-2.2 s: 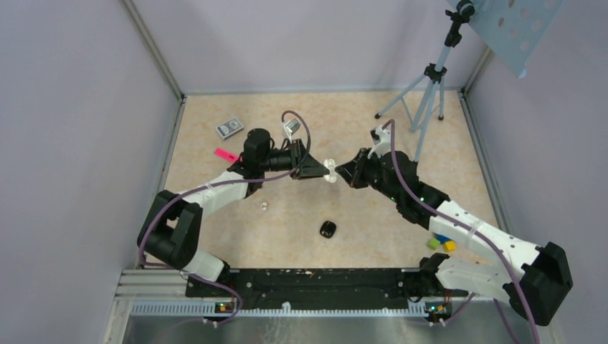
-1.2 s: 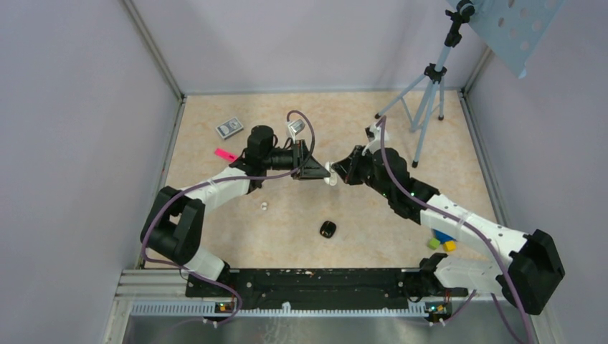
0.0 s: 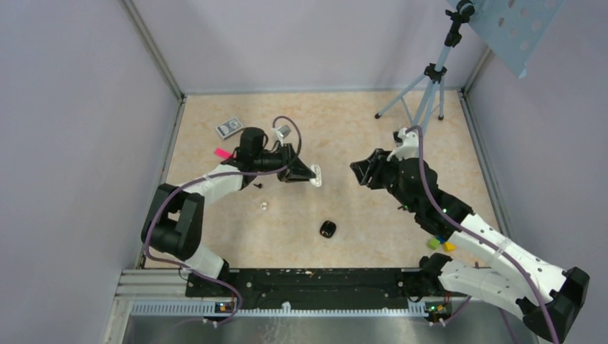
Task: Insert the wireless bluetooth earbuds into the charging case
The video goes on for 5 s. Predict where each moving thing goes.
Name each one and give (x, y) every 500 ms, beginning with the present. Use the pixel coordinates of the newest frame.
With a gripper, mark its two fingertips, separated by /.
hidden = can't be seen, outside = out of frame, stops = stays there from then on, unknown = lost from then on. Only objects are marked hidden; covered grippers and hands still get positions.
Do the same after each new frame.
white charging case: (315, 175) (285, 167) (255, 159) (234, 154) (235, 155) (237, 158) (255, 158) (287, 171) (298, 174) (299, 173) (301, 177)
white earbud: (264, 205) hidden hidden hidden (265, 205) (267, 205) (326, 200) (349, 209) (348, 215) (343, 218) (337, 224)
robot's left gripper: (314, 178)/(316, 176) (254, 158)/(256, 155) (235, 154)/(236, 151) (233, 155)/(234, 152) (235, 157)/(236, 153) (236, 160)/(237, 156) (242, 162)/(243, 158) (286, 174)/(289, 172) (296, 174)/(298, 173) (296, 175)/(298, 173) (300, 181)/(302, 180)
robot's right gripper: (352, 163)/(361, 163) (291, 214)/(300, 208) (271, 214)/(280, 207) (263, 203)/(272, 198) (264, 202)/(268, 199) (269, 201)/(270, 200) (328, 186)/(329, 186) (353, 205)/(354, 205) (352, 212)/(358, 213) (355, 208)/(355, 208) (357, 209)/(358, 209)

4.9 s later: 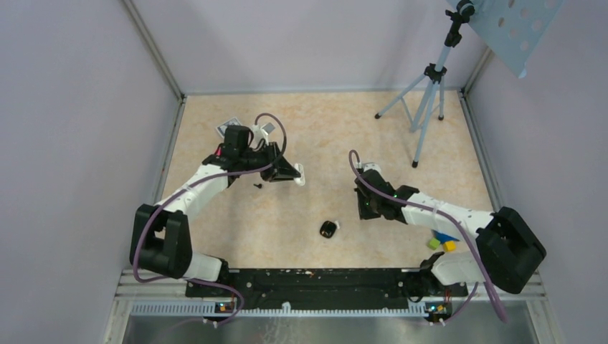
white charging case: (299, 174) (308, 187) (311, 195) (306, 194) (304, 194) (305, 192) (310, 182) (314, 172) stops
white earbud: (337, 224) (337, 224) (337, 224) hidden hidden hidden hidden (318, 177) stops
robot's left gripper: (297, 177)/(300, 175) (312, 197)/(313, 197) (306, 199)/(308, 199) (302, 196)/(304, 196) (302, 196)/(304, 196) (302, 197)/(304, 197) (308, 179)/(310, 179) (313, 174)/(314, 173) stops
robot's right gripper: (361, 212)/(361, 212) (348, 203)/(349, 203) (339, 213)/(343, 212) (336, 223)/(341, 221) (336, 224)/(341, 222) (341, 220)/(341, 220) (329, 187)/(329, 187) (320, 173)/(320, 173) (317, 173)/(318, 173) (319, 174)/(319, 174) (320, 177)/(320, 177)

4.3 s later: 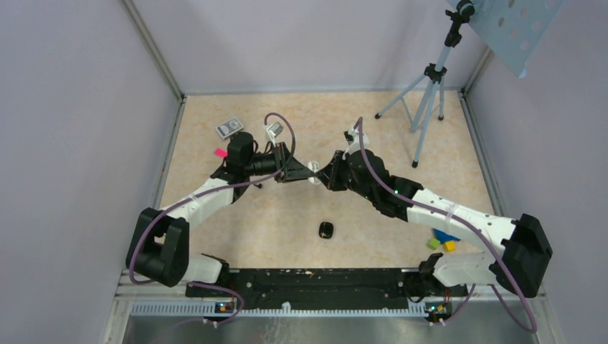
white charging case: (313, 172) (314, 172) (314, 173) (314, 173) (319, 172) (325, 173) (328, 175) (332, 174) (339, 168) (362, 158) (373, 163)
robot's left gripper: (312, 175)/(313, 173) (313, 175)/(314, 174) (313, 175)/(314, 174) (312, 176)/(314, 174) (313, 178)/(314, 177) (326, 173)/(326, 172) (328, 176)/(328, 176) (328, 178)/(329, 177) (334, 171)/(334, 170) (361, 158)/(362, 157) (375, 168)/(377, 167)
robot's right gripper: (317, 173)/(317, 173) (321, 177)/(321, 177) (319, 178)/(319, 178) (316, 178)/(320, 178) (335, 169)/(343, 170) (334, 186)/(339, 188) (327, 175)/(330, 177) (334, 178)/(338, 179) (368, 183)/(384, 189) (403, 187)/(422, 194) (406, 189)/(425, 197)

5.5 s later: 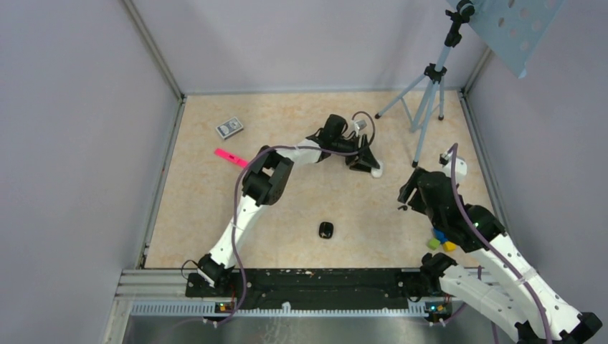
robot's left gripper: (372, 171)/(379, 167) (342, 158)/(359, 155) (260, 176)/(278, 167) (268, 187)/(284, 177) (270, 193)/(285, 182) (273, 193)/(287, 181) (274, 193)/(288, 181) (283, 202)/(293, 189) (303, 214)/(311, 204) (316, 212)/(321, 207) (321, 207)/(321, 207)
robot's right gripper: (403, 188)/(422, 196) (381, 187)/(401, 192) (327, 227)/(345, 223) (315, 231)/(331, 227) (315, 232)/(331, 224) (318, 235)/(331, 226) (323, 239)/(334, 230) (320, 228)/(330, 222) (317, 217)/(327, 212) (317, 217)/(327, 212) (314, 217)/(333, 207)

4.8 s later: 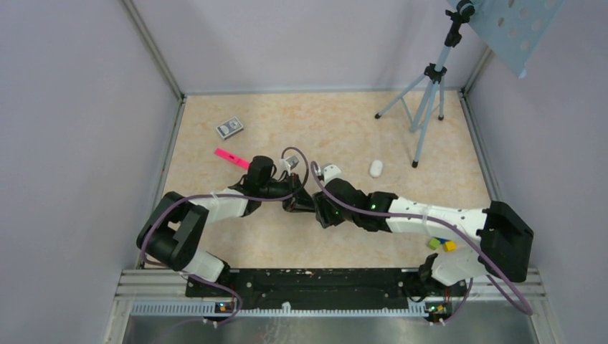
black charging case: hidden (327, 205) (329, 198) (331, 192) (330, 191) (333, 180) stops
robot's left gripper: (320, 208)/(320, 208) (323, 203)/(324, 203) (327, 193)/(327, 193) (327, 190)/(327, 190) (327, 189)/(327, 188) (317, 170)/(325, 168) (317, 179)/(324, 176) (333, 182)/(336, 182) (338, 178)/(340, 178) (334, 178)/(336, 177) (334, 176)/(334, 176)
robot's right gripper: (318, 216)/(329, 210) (334, 192)/(351, 188) (335, 196)/(341, 196) (334, 192)/(335, 193) (332, 190)/(333, 191) (337, 181)/(337, 181) (340, 176)/(340, 177) stops

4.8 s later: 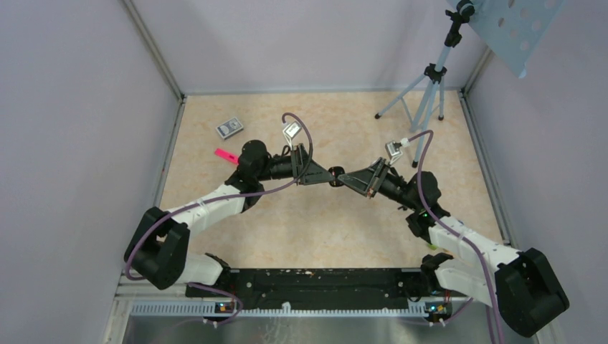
black charging case: (336, 177) (335, 178) (334, 180) (335, 181) (335, 181) (335, 181) (335, 181) (334, 183) (330, 179) (324, 186) (323, 193)
robot's left gripper: (333, 177)/(335, 176) (332, 178)/(332, 178) (326, 179)/(326, 179) (323, 180)/(325, 179) (331, 183)/(334, 182) (334, 181)/(335, 181) (334, 180)/(334, 180) (332, 184)/(333, 183) (327, 180)/(327, 179) (322, 186)/(323, 185) (320, 198)/(321, 197)
robot's right gripper: (339, 176)/(339, 177) (339, 177)/(339, 178) (339, 179)/(339, 179) (338, 181)/(337, 182) (338, 181)/(338, 181) (338, 181)/(338, 181) (339, 180)/(338, 181) (338, 183)/(338, 184) (343, 181)/(343, 184) (348, 176)/(352, 180) (345, 184)/(353, 183)

